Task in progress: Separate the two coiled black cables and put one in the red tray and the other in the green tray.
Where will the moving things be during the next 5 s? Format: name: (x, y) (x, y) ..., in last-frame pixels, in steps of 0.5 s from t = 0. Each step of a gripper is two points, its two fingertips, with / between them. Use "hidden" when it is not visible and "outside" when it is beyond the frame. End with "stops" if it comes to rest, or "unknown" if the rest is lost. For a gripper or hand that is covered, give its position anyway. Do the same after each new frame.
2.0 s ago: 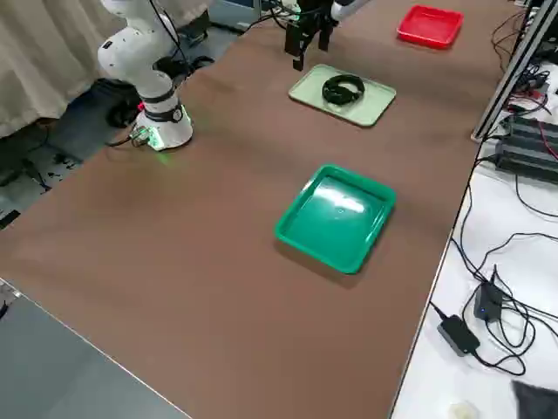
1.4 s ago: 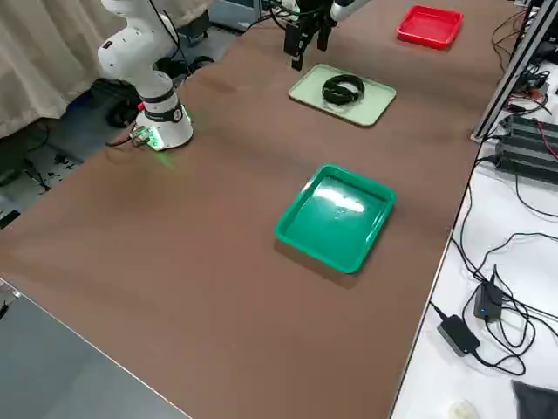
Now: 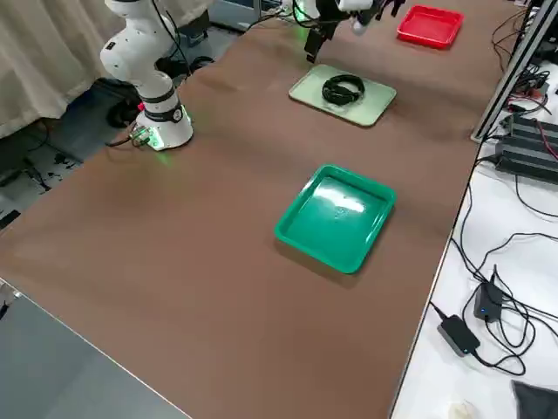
coiled black cable: (341, 92) (341, 92) (341, 92) (341, 92) (343, 92) (345, 92) (349, 93) (353, 93) (356, 78) (355, 70) (351, 67)
coiled black cable: (345, 87) (345, 87) (345, 87) (346, 87) (347, 88) (349, 88) (353, 87) (357, 86) (361, 70) hidden hidden
left gripper: (310, 61)/(330, 38) (313, 65)/(335, 46) (315, 68)/(340, 53) (319, 72)/(344, 61) (325, 80)/(347, 71) (331, 87)/(349, 80) (338, 94)/(350, 89) (345, 102)/(350, 99) (350, 87)/(355, 83) (349, 79)/(354, 75) (344, 76)/(350, 72)
right gripper: (378, 19)/(393, 16) (372, 30)/(389, 27) (366, 42)/(384, 38) (361, 52)/(380, 48) (360, 58)/(379, 55) (360, 64)/(377, 61) (360, 70)/(373, 68) (360, 77)/(366, 76) (361, 61)/(367, 60) (360, 52)/(366, 51) (358, 48)/(363, 47)

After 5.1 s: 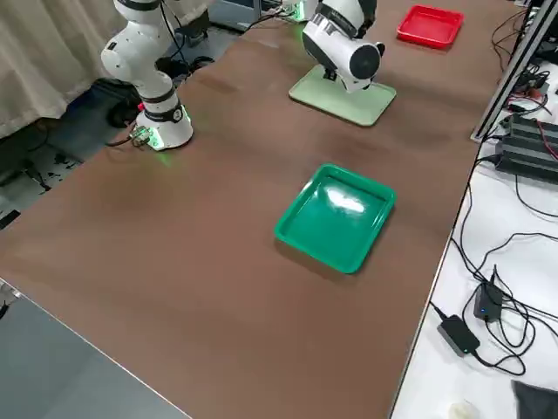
coiled black cable: (350, 66) (350, 62) (349, 57) (349, 56) (351, 59) (352, 63) (352, 91) (350, 134) (348, 178) (340, 204) (335, 212)
left gripper: (344, 75)/(349, 72) (344, 71)/(349, 68) (344, 67)/(349, 64) (344, 67)/(349, 63) (344, 72)/(349, 69) (344, 77)/(350, 74) (343, 106)/(348, 103) (340, 150)/(345, 148) (337, 195)/(342, 193) (327, 218)/(335, 215) (319, 202)/(331, 192)
right gripper: (357, 47)/(363, 46) (358, 44)/(364, 43) (359, 40)/(365, 40) (360, 37)/(366, 36) (361, 34)/(367, 34) (362, 32)/(368, 31) outside outside outside outside outside

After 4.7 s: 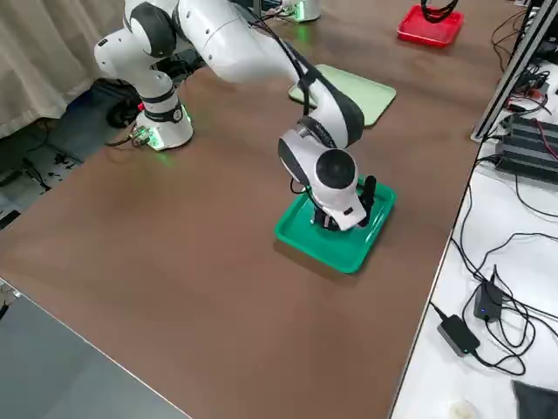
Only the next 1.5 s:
coiled black cable: (439, 7) (437, 16) (435, 24) (435, 26)
left gripper: (323, 225)/(331, 222) (317, 187)/(331, 173) (312, 149)/(331, 123) (298, 72)/(319, 48)

